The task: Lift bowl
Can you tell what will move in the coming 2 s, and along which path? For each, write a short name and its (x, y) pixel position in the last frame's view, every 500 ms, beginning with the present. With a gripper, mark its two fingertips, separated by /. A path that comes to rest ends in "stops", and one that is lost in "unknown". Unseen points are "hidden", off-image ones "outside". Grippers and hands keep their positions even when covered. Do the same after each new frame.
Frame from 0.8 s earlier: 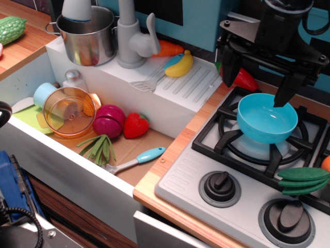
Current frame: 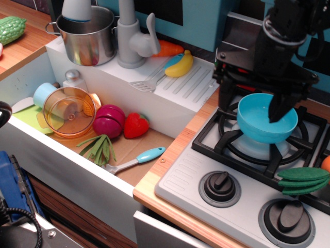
blue plastic bowl: (267, 118) (267, 118) (267, 118) (265, 117) (261, 115)
black robot gripper: (223, 111)/(273, 121) (219, 113)/(267, 119) (213, 120)/(258, 123) (217, 124)/(250, 124) (226, 117)/(241, 114)

